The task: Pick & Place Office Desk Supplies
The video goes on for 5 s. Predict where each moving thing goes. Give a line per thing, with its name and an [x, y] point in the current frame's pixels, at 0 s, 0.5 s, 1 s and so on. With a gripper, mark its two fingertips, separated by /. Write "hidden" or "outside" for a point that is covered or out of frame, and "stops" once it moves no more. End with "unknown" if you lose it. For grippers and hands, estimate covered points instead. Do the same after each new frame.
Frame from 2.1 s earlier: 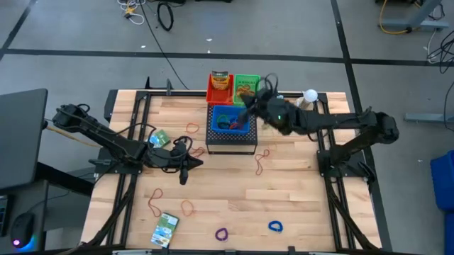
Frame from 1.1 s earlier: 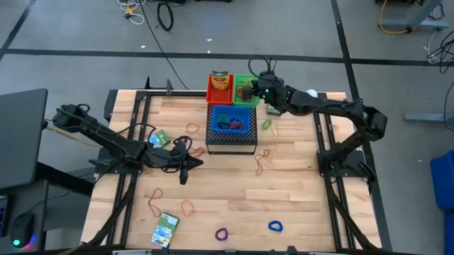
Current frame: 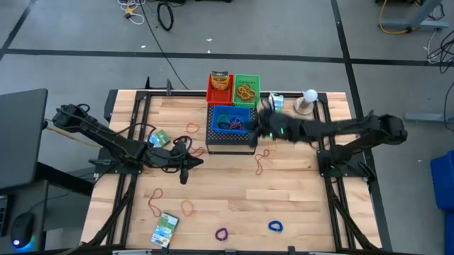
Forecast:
blue hair tie: [275, 226] [275, 226] [275, 226] [270, 218] [264, 211] [259, 203] hidden hidden hidden [258, 195] [255, 190]
robot's left gripper: [204, 162]/[204, 162] [207, 157]/[207, 157] [204, 170]/[204, 170] [209, 171]/[209, 171] stops
robot's right gripper: [242, 123]/[242, 123] [249, 154]/[249, 153] [260, 182]/[260, 182] [277, 218]/[278, 213] [276, 226]/[278, 220] [264, 202]/[264, 201] [256, 183]/[258, 183] [256, 184]/[260, 181] [256, 187]/[261, 181] [256, 186]/[259, 175] [256, 187]/[258, 174]

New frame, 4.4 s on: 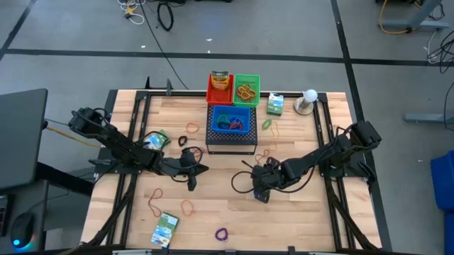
blue hair tie: [258, 195] [258, 193] [240, 178] [234, 120] stops
robot's left gripper: [209, 168]/[209, 169] [209, 168]/[209, 169] [209, 168]/[209, 169] [209, 168]/[209, 169] [210, 166]/[210, 166] [206, 123]/[207, 125] [205, 141]/[205, 142] [202, 155]/[202, 155] [179, 186]/[179, 186] [165, 175]/[165, 175] [163, 210]/[162, 215]
robot's right gripper: [256, 187]/[260, 176] [257, 187]/[258, 174] [240, 176]/[244, 163] [228, 111]/[235, 100] [234, 109]/[235, 109] [231, 107]/[231, 107] [228, 135]/[228, 135] [243, 154]/[243, 153] [246, 159]/[246, 159] stops

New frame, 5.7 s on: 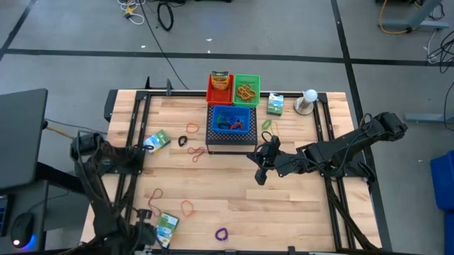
green and yellow stationery box: [165, 229] [165, 229] [166, 224] [169, 216] [169, 216] [169, 215] [169, 215] [182, 190] [197, 173] [211, 184] [208, 186]
robot's left gripper: [152, 237]/[150, 244] [158, 239]/[155, 252] [161, 234]/[159, 246] [161, 228]/[161, 228] [163, 224]/[162, 234] [167, 220]/[164, 232] [163, 223]/[163, 223] [158, 204]/[158, 204] [192, 167]/[192, 167] [205, 177]/[205, 178] [204, 182]/[204, 182]

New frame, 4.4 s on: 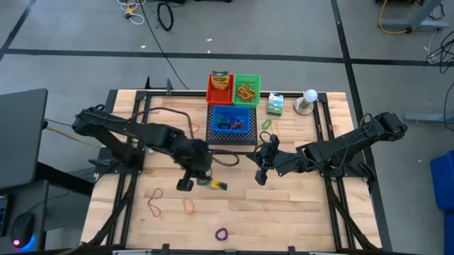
green and yellow stationery box: [212, 183] [208, 187] [209, 184] [209, 186] [209, 185] [210, 183] [210, 184] [209, 156] [206, 109] [218, 88] [221, 83]
robot's left gripper: [207, 177]/[207, 178] [204, 182]/[204, 182] [209, 177]/[208, 179] [208, 178]/[208, 183] [208, 178]/[207, 187] [207, 176]/[207, 186] [212, 179]/[212, 187] [204, 169]/[204, 170] [203, 104]/[203, 105] [216, 88]/[216, 89] [217, 83]/[217, 84]
robot's right gripper: [247, 156]/[247, 156] [247, 156]/[247, 156] [247, 156]/[247, 156] [247, 156]/[247, 156] [247, 156]/[247, 156] [247, 156]/[247, 156] [247, 156]/[247, 156] [247, 157]/[247, 156] [246, 155]/[246, 155] [242, 143]/[242, 142] [240, 129]/[240, 129]

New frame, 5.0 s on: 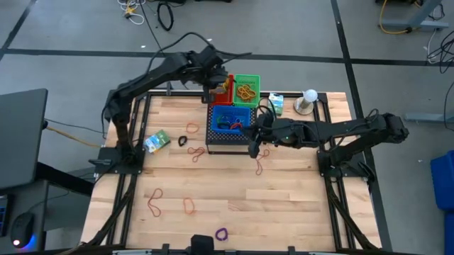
robot's left gripper: [217, 83]/[217, 84] [218, 82]/[218, 83] [219, 77]/[219, 83] [218, 70]/[220, 80] [215, 69]/[216, 72] [205, 79]/[205, 79] [205, 85]/[206, 85] [209, 81]/[209, 81] [213, 83]/[213, 84] [212, 80]/[212, 80] [211, 80]/[211, 80]
robot's right gripper: [240, 129]/[240, 129] [240, 129]/[240, 129] [240, 129]/[240, 129] [240, 130]/[240, 129] [240, 120]/[241, 119] [239, 91]/[240, 90] [233, 84]/[233, 84] [233, 82]/[233, 82] [229, 82]/[230, 81] [227, 80]/[227, 80] [229, 83]/[229, 83]

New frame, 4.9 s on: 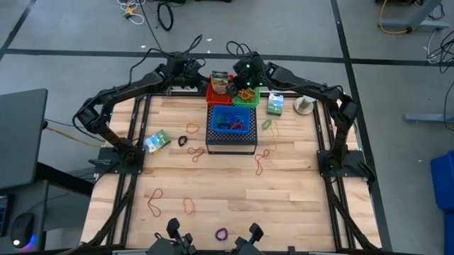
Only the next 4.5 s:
robot's left gripper: [211, 80]/[211, 80] [208, 80]/[209, 81] [203, 77]/[204, 78] [201, 82]/[201, 82] [192, 83]/[192, 83] [200, 93]/[200, 93] [204, 127]/[204, 127] [196, 140]/[196, 141] stops
robot's right gripper: [229, 83]/[229, 83] [228, 84]/[230, 82] [232, 79]/[235, 77] [247, 85]/[248, 85] [249, 94]/[249, 94] [276, 120]/[276, 120] [275, 151]/[275, 151] [265, 164]/[266, 157] [262, 160]/[263, 154] [264, 163]/[264, 162]

